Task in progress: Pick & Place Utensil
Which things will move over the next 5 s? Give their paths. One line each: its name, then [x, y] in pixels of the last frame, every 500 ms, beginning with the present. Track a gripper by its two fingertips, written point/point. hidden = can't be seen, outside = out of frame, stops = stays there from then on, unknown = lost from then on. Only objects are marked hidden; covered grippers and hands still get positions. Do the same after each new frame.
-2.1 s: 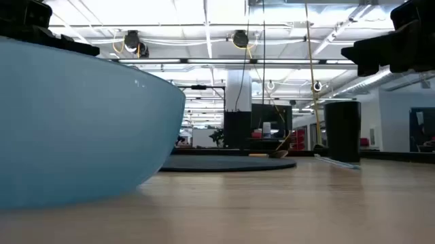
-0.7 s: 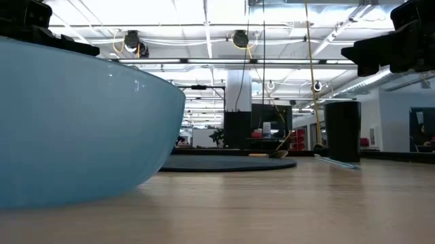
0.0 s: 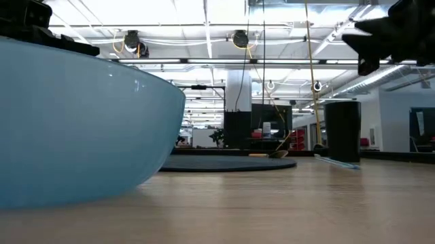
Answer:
robot's left gripper: [98, 52]/[91, 51] [102, 45]/[96, 42] outside outside outside outside outside outside [76, 4]/outside [50, 68]/[45, 57] [68, 80]/[62, 71]
robot's right gripper: [351, 35]/[341, 47] [344, 18]/[337, 34] outside/[341, 16] outside/[341, 16] [349, 1]/[340, 18] outside outside outside outside outside outside

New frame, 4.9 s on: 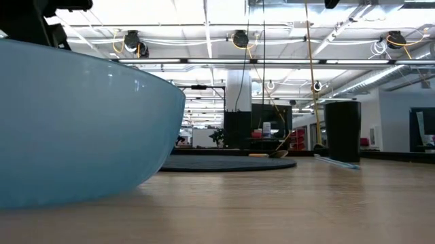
light blue bowl: [75, 123] [75, 123] [75, 123] [73, 121] [46, 90] [64, 75] [121, 85] [165, 94] [172, 105] [171, 122] [178, 126]
robot's left gripper: [63, 75]/[56, 66] [87, 109]/[81, 101] [77, 126]/[62, 109] [65, 134]/[57, 127] [59, 134]/[58, 133] [81, 120]/[81, 119] [134, 108]/[134, 108] [147, 118]/[147, 118] [150, 109]/[150, 109] [148, 123]/[148, 123] [153, 125]/[154, 125]

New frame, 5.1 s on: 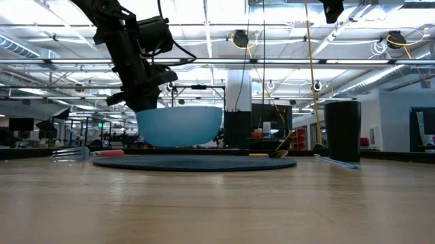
light blue bowl: [179, 126] [179, 131] [179, 140] [179, 141] [179, 141] [180, 141] stops
robot's left gripper: [153, 126]/[154, 126] [154, 125]/[155, 125] [155, 129]/[156, 129] [154, 134]/[157, 133] [154, 133]/[159, 132] [165, 123]/[169, 122] [132, 107]/[136, 106] [108, 119]/[113, 119] [107, 139]/[118, 140] [107, 148]/[113, 149] [106, 152]/[112, 153]

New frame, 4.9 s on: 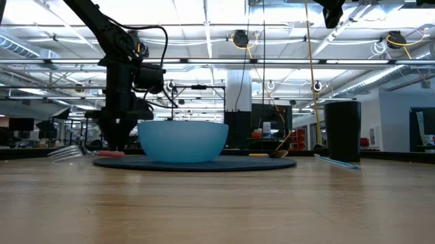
fork with red handle: [87, 153] [84, 154] [83, 154] [80, 154] [89, 146] [111, 125] [133, 104] [171, 87] [178, 106] [169, 114] [170, 122]
robot's left gripper: [109, 150]/[115, 151] [102, 157]/[109, 158] [108, 157]/[109, 157] [107, 157]/[110, 157] [107, 157]/[109, 157] [119, 143]/[120, 143] [147, 96]/[148, 95] [182, 75]/[183, 74] [190, 89]/[191, 88] [175, 99]/[177, 98] [178, 111]/[180, 110]

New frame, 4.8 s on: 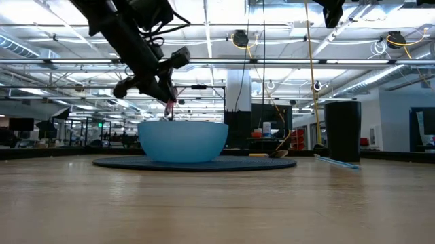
fork with red handle: [167, 115] [174, 131] [179, 137] [182, 138] stops
robot's left gripper: [172, 103]/[175, 102] [181, 117]/[184, 116] [179, 118]/[184, 116] [178, 119]/[187, 114] [183, 64]/[187, 59] [150, 33]/[152, 29] [141, 51]/[143, 47] stops
robot's right gripper: outside outside outside outside outside/[287, 5] [269, 39]/[274, 48] [241, 51]/[244, 58] [254, 77]/[259, 80] [236, 82]/[240, 87] [243, 109]/[248, 114] [249, 123]/[255, 126]

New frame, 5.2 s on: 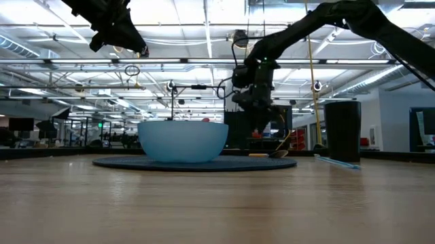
wooden spoon: [269, 155] [269, 155] [269, 155] [269, 155] [269, 155] [270, 155] [271, 155] [272, 152] [270, 137] [258, 93] [243, 62]
robot's right gripper: [257, 133]/[263, 135] [264, 150]/[273, 151] [260, 152]/[269, 153] [260, 152]/[269, 153] [263, 157]/[272, 158] [270, 158]/[276, 159] [273, 159]/[275, 159] [272, 158]/[274, 158] [266, 140]/[268, 140] [252, 94]/[254, 95] [237, 60]/[239, 62]

